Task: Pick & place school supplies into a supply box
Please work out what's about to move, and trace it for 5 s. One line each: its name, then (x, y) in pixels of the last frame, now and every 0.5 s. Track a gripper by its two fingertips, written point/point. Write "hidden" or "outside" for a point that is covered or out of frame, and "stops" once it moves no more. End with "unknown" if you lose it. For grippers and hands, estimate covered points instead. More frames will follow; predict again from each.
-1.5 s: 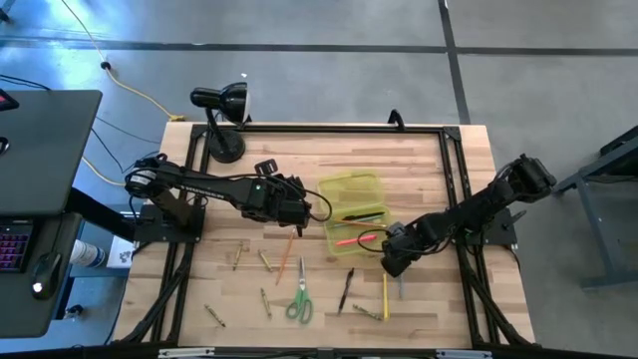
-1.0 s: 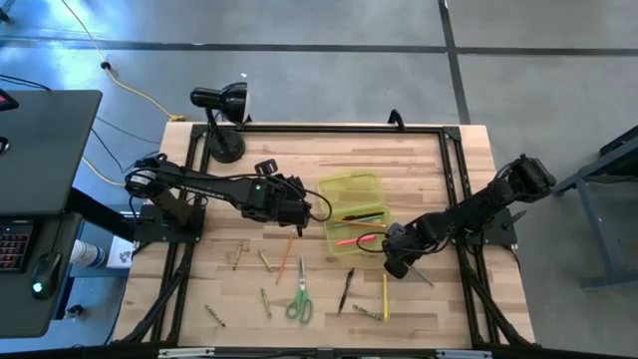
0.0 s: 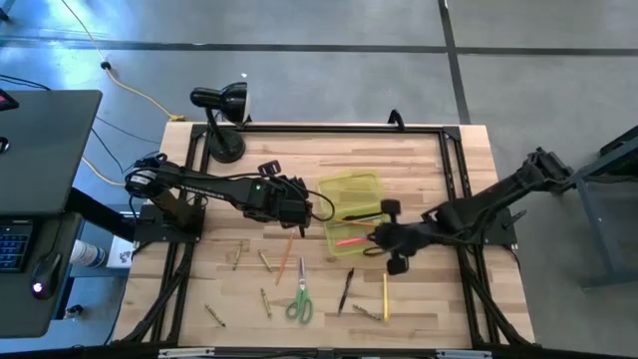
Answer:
green crayon: (265, 261) (265, 261) (265, 261) (265, 261) (265, 261) (265, 261) (265, 261) (262, 260) (244, 254) (234, 252) (234, 252)
robot's left gripper: (289, 182)/(292, 190) (290, 183)/(293, 192) (289, 183)/(293, 192) (289, 183)/(293, 192) (266, 198)/(270, 206) (290, 246)/(294, 253) (287, 241)/(293, 246) (285, 245)/(292, 250) (288, 246)/(290, 247) (328, 221)/(328, 222) (322, 216)/(324, 219)
robot's right gripper: (367, 236)/(367, 236) (356, 224)/(356, 224) (356, 229)/(356, 229) (357, 230)/(355, 223) (355, 217)/(354, 209) (356, 216)/(355, 208) (355, 214)/(355, 207) (355, 216)/(354, 208) (358, 216)/(357, 208) (380, 218)/(380, 210) (388, 224)/(388, 216)

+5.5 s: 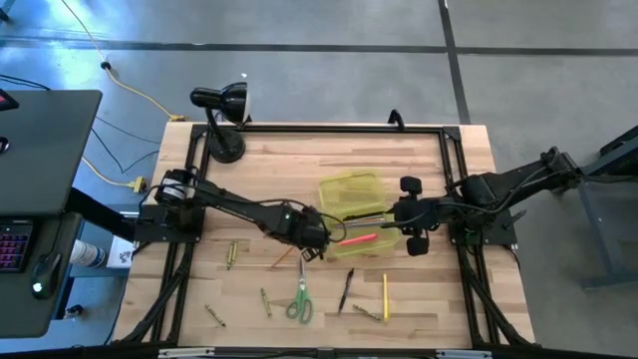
orange pencil: (290, 249) (296, 243) (296, 243) (296, 243) (296, 243) (296, 243) (296, 243) (296, 243) (295, 242) (301, 217) (300, 214)
robot's left gripper: (300, 225)/(306, 235) (283, 246)/(289, 253) (272, 230)/(281, 240) (275, 237)/(284, 247) (284, 249)/(291, 261) (291, 251)/(298, 262) (286, 240)/(294, 250) (283, 240)/(291, 250) (285, 233)/(294, 242) (297, 238)/(306, 247) (297, 233)/(307, 241)

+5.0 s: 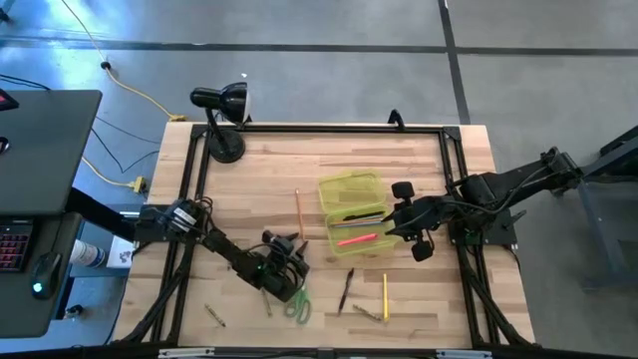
orange pencil: (300, 214) (297, 212) (294, 209) (294, 209) (294, 208) (306, 213) (325, 222) (348, 224) (360, 225) stops
robot's left gripper: (297, 233)/(307, 241) (291, 232)/(300, 241) (278, 229)/(286, 234) (278, 221)/(286, 226) (278, 222)/(283, 225) (283, 224)/(284, 224) (295, 221)/(296, 222) (343, 239)/(344, 240) (343, 236)/(344, 238) (344, 232)/(347, 238) (339, 236)/(341, 242)

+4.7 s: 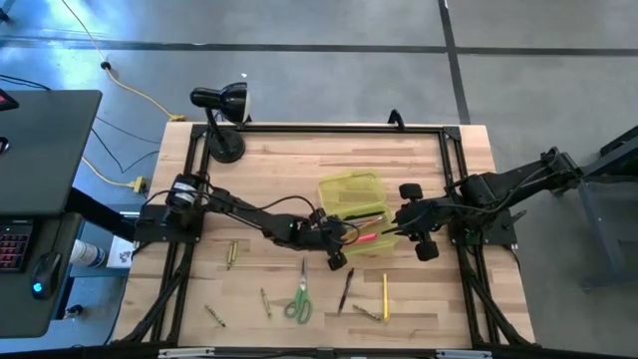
robot's left gripper: (344, 234)/(346, 241) (325, 240)/(327, 247) (287, 251)/(292, 256) (311, 297)/(315, 302) (320, 280)/(324, 286) stops
robot's right gripper: (396, 234)/(394, 225) (396, 234)/(394, 225) (394, 232)/(392, 224) (392, 231)/(390, 223) (398, 244)/(395, 236) (406, 301)/(399, 296) (398, 310)/(391, 305) (390, 301)/(383, 298) (389, 293)/(383, 291) (388, 294)/(387, 293) (388, 295)/(387, 295)

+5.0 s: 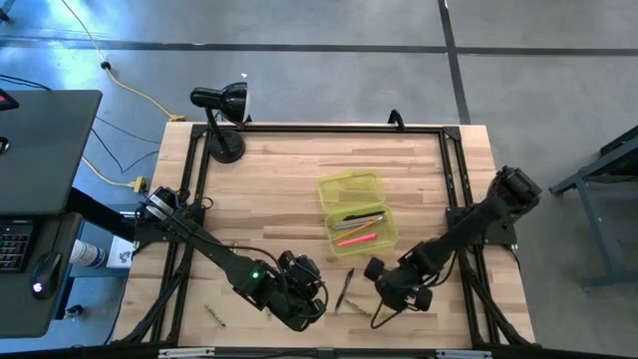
yellow marker: (384, 298) (380, 275) (376, 252) (372, 228) (366, 229) stops
black pen: (344, 289) (344, 289) (344, 289) (344, 289) (344, 289) (344, 289) (344, 289) (344, 289) (348, 286) (357, 279) (359, 277)
robot's right gripper: (388, 295)/(387, 295) (377, 239)/(377, 239) (377, 230)/(377, 229) (373, 230)/(372, 227) (369, 238)/(367, 231) (365, 284)/(361, 279) (352, 288)/(348, 284) (350, 287)/(346, 283) (359, 281)/(357, 280) (366, 278)/(365, 277) (366, 277)/(365, 276)

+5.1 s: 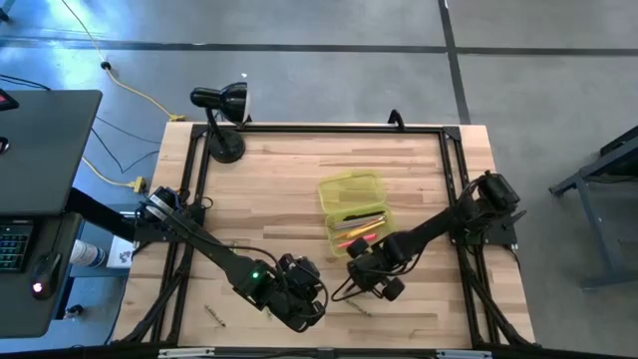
black pen: (359, 277) (366, 253) (368, 242) (370, 230) stops
robot's right gripper: (367, 277)/(366, 276) (365, 243)/(365, 243) (369, 231)/(369, 230) (374, 231)/(374, 229) (369, 237)/(367, 231) (366, 275)/(364, 268) (362, 304)/(361, 297) (362, 312)/(362, 305) (353, 307)/(354, 300) (354, 314)/(355, 307) (353, 303)/(354, 297)

